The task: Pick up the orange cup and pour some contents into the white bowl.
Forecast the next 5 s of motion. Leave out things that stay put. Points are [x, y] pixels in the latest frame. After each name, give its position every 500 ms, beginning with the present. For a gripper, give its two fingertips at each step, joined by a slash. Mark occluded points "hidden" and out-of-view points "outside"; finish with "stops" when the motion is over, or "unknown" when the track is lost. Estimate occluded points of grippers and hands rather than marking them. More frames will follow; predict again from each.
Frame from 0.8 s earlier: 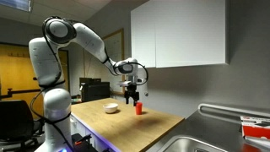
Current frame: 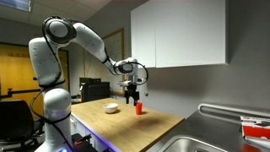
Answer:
orange cup: [138, 109] [138, 109] [138, 109] [138, 109] [138, 109] [138, 109] [138, 108] [137, 108] [136, 107] [132, 106] [123, 106]
gripper: [136, 106]/[128, 104] [136, 107]/[129, 105] [141, 106]/[134, 104] [144, 103]/[137, 101] [146, 104]/[139, 102] [146, 107]/[140, 105] [145, 109]/[142, 108] [144, 108]/[143, 108] [141, 107]/[140, 106] [135, 104]/[134, 104] [125, 103]/[124, 103]

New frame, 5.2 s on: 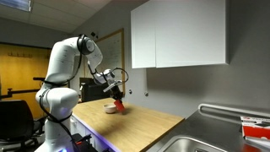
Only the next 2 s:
orange cup: [119, 106] [117, 104] [117, 102] [115, 99] [112, 95]
gripper: [121, 102]/[120, 103] [118, 101]/[117, 101] [117, 98]/[117, 99] [112, 97]/[113, 97] [110, 92]/[110, 92]

